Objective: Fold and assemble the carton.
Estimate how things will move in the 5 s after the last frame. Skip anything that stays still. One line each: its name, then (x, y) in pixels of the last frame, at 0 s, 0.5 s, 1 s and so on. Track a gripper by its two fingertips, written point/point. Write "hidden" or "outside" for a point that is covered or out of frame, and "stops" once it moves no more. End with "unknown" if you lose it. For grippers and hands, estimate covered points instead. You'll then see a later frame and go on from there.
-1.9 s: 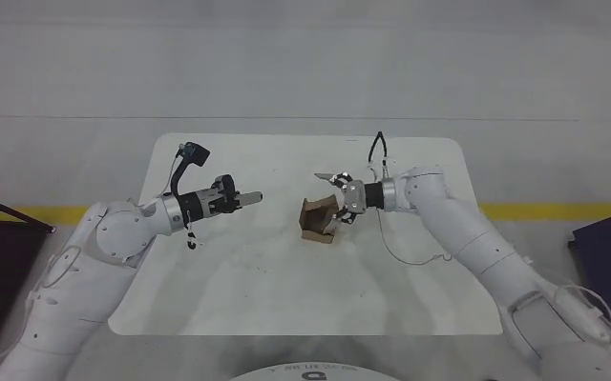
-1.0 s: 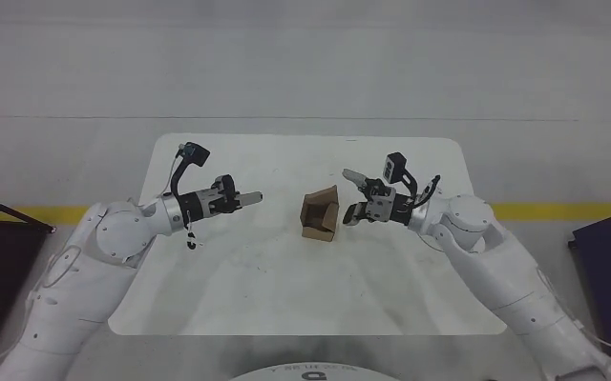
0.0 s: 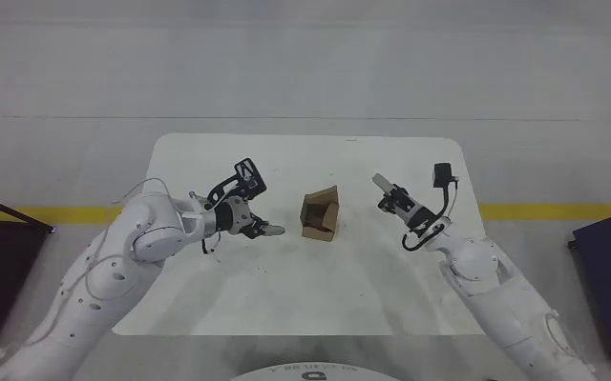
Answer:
brown cardboard carton: (319, 215) (319, 215) (319, 215) (319, 217) (320, 221) (319, 223) (316, 226) (314, 229) stops
left gripper: (284, 231)/(256, 181) (289, 219)/(259, 175) (296, 217)/(266, 175) (306, 225)/(279, 182) (303, 227)/(277, 183) (291, 218)/(262, 178) (295, 224)/(269, 185) (300, 229)/(276, 192) (300, 221)/(283, 202) (301, 215)/(292, 211) (303, 213)/(299, 217)
right gripper: (374, 175)/(378, 204) (361, 193)/(390, 198) (345, 204)/(388, 194) (330, 201)/(374, 183) (332, 197)/(377, 178) (346, 199)/(395, 185) (333, 198)/(381, 181) (320, 197)/(367, 177) (336, 201)/(386, 185) (344, 206)/(395, 192) (342, 211)/(392, 196)

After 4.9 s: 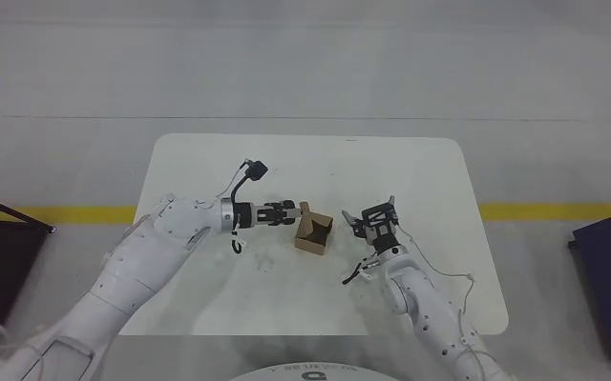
brown cardboard carton: (313, 231) (313, 231) (313, 231) (313, 230) (313, 228) (314, 227) (315, 217) (307, 216) (301, 219) (299, 226) (297, 233)
left gripper: (302, 212)/(299, 217) (306, 213)/(301, 218) (309, 216)/(303, 220) (309, 218)/(305, 222) (309, 218)/(305, 222) (309, 219)/(305, 223) (302, 209)/(298, 212) (289, 209)/(287, 212) (283, 211)/(281, 214) (279, 220)/(277, 222) (276, 229)/(274, 231)
right gripper: (343, 211)/(392, 196) (341, 211)/(390, 196) (340, 211)/(389, 195) (340, 211)/(389, 195) (340, 211)/(389, 196) (341, 211)/(389, 196) (341, 212)/(389, 197) (337, 214)/(385, 197) (330, 214)/(378, 192) (322, 231)/(364, 194) (310, 243)/(347, 198)

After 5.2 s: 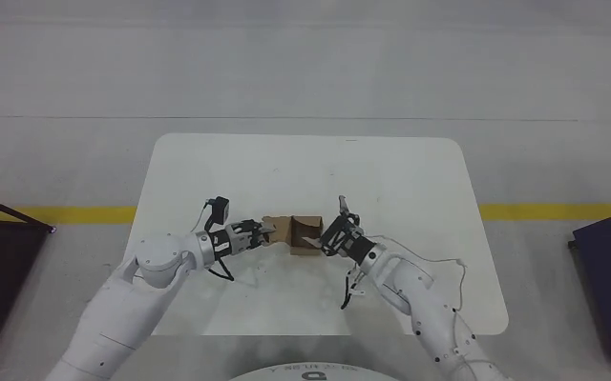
left gripper: (276, 229)/(274, 231) (275, 226)/(273, 229) (275, 226)/(273, 229) (274, 226)/(272, 229) (274, 227)/(272, 230) (276, 227)/(274, 230) (271, 219)/(269, 230) (259, 203)/(257, 234) (265, 217)/(258, 251) (277, 213)/(266, 246) (269, 205)/(261, 234)
right gripper: (304, 238)/(342, 195) (307, 248)/(344, 202) (308, 242)/(346, 197) (309, 232)/(348, 189) (309, 223)/(349, 181) (297, 214)/(338, 177) (303, 212)/(344, 179) (327, 213)/(371, 185) (318, 215)/(360, 187) stops

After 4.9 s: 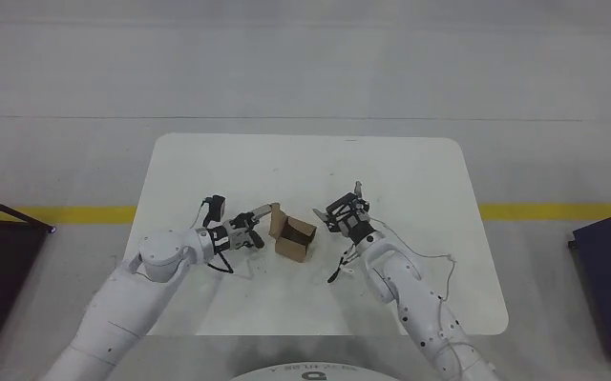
left gripper: (272, 207)/(264, 241) (258, 197)/(249, 208) (247, 195)/(240, 203) (264, 220)/(253, 216) (276, 232)/(261, 222) (282, 234)/(266, 220) (283, 232)/(267, 219) (281, 225)/(264, 220) (283, 219)/(265, 217) (284, 217)/(268, 217) (271, 216)/(256, 220)
right gripper: (313, 210)/(358, 182) (322, 226)/(370, 201) (322, 229)/(369, 205) (310, 225)/(355, 199) (306, 222)/(349, 195) (307, 221)/(347, 194) (309, 217)/(351, 191) (316, 209)/(362, 187) (317, 207)/(364, 185) (311, 209)/(355, 184) (305, 211)/(348, 182)

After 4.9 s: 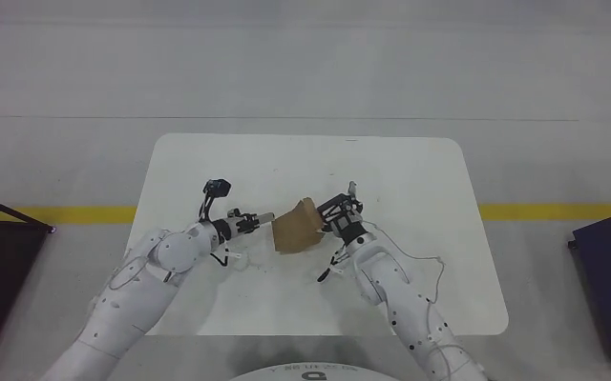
brown cardboard carton: (298, 228) (284, 233) (275, 235) (277, 234) (278, 238) stops
left gripper: (274, 216)/(259, 220) (261, 214)/(246, 220) (239, 213)/(230, 221) (250, 221)/(241, 220) (255, 226)/(247, 219) (256, 225)/(249, 217) (265, 222)/(258, 214) (263, 222)/(255, 214) (259, 220)/(252, 211) (260, 220)/(254, 210) (264, 222)/(258, 210)
right gripper: (308, 209)/(352, 182) (290, 219)/(331, 182) (297, 214)/(345, 183) (300, 221)/(345, 192) (304, 223)/(348, 195) (301, 230)/(346, 195) (288, 249)/(327, 204) (281, 240)/(317, 201) (277, 236)/(314, 198) (276, 230)/(316, 193) (279, 224)/(319, 189)

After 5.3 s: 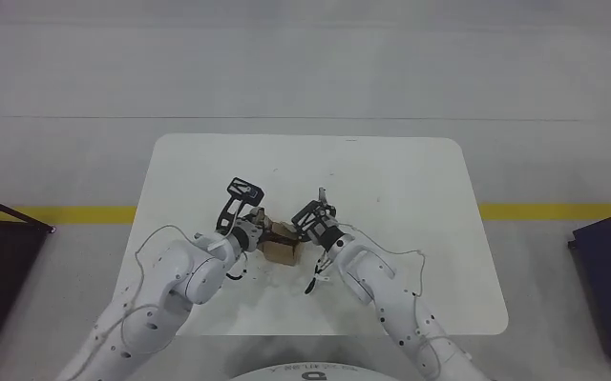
left gripper: (268, 224)/(261, 211) (270, 224)/(253, 211) (271, 224)/(246, 211) (272, 225)/(240, 212) (274, 231)/(244, 217) (276, 236)/(248, 222) (279, 242)/(252, 226) (282, 246)/(255, 230) stops
right gripper: (282, 223)/(322, 188) (288, 227)/(328, 193) (294, 230)/(335, 198) (299, 233)/(340, 202) (298, 233)/(339, 202) (297, 233)/(338, 201) (296, 233)/(337, 201) (297, 232)/(338, 200) (299, 233)/(340, 200) (297, 238)/(337, 202) (297, 239)/(336, 203)

